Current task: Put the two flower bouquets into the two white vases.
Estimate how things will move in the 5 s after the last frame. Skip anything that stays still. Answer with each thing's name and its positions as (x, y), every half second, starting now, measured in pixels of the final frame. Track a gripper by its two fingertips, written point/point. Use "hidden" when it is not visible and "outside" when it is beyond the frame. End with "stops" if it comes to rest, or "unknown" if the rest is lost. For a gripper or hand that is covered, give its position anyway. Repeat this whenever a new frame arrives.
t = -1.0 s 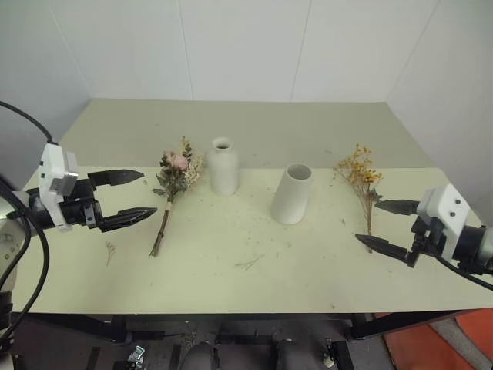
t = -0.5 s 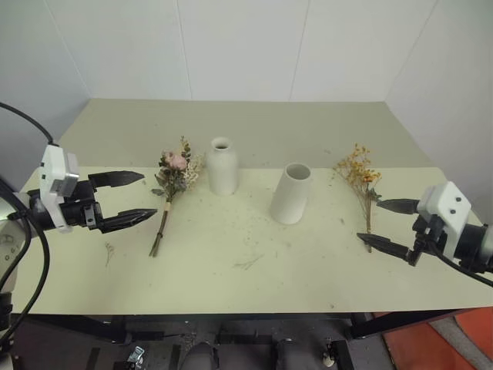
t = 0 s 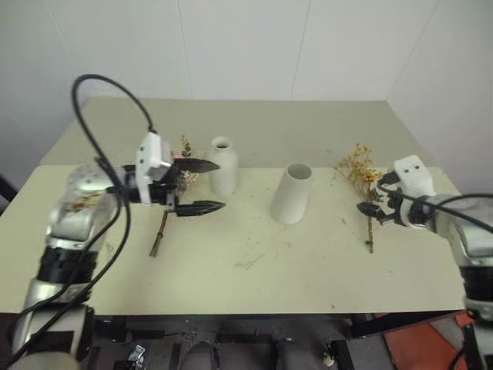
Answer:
yellow flower bouquet: (361, 187) (371, 160) (384, 125) (411, 51) (358, 50) (328, 80) (312, 112) (295, 134) (293, 139) stops
pink rose bouquet: (174, 186) (174, 186) (174, 186) (174, 186) (174, 186) (174, 186) (174, 186) (174, 186) (175, 182) (177, 176) (179, 169)
left gripper: (220, 167)/(226, 204) (228, 172)/(232, 210) (224, 175)/(229, 213) (220, 177)/(226, 213) (213, 174)/(221, 210) (209, 175)/(218, 211) (201, 175)/(212, 209) (165, 178)/(187, 203) (145, 184)/(167, 195) (153, 186)/(170, 193) (162, 187)/(173, 191)
right gripper: (371, 185)/(357, 205) (378, 172)/(366, 188) (389, 151)/(380, 160) (396, 95)/(388, 94) (342, 93)/(334, 91) (317, 122)/(309, 119) (315, 145)/(300, 149) (328, 185)/(307, 207) (324, 200)/(306, 230) (317, 202)/(300, 233) (310, 203)/(293, 236)

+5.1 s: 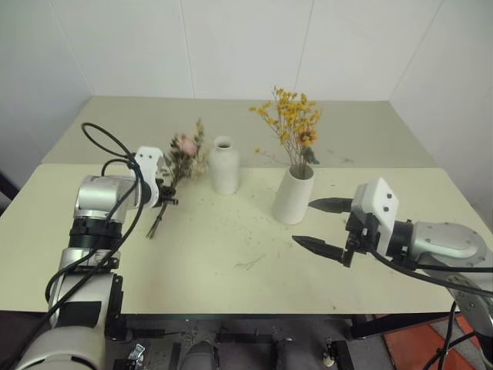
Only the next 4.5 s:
pink rose bouquet: (180, 168) (141, 53) (135, 23) (172, 50) (196, 54) (214, 71) (233, 87) (239, 95) stops
left gripper: (163, 187)/(173, 190) (145, 89)/(152, 88) (159, 51)/(164, 47) (191, 85)/(196, 81) (207, 93)/(213, 90) (209, 102)/(220, 105) (212, 111)/(227, 120) (183, 130)/(204, 144) (131, 151)/(150, 179) (99, 163)/(118, 200)
right gripper: (308, 203)/(292, 237) (310, 207)/(292, 237) (308, 211)/(289, 240) (310, 211)/(289, 240) (313, 212)/(291, 240) (315, 213)/(293, 240) (318, 213)/(296, 240) (334, 213)/(312, 240) (373, 210)/(351, 237) (401, 207)/(378, 235)

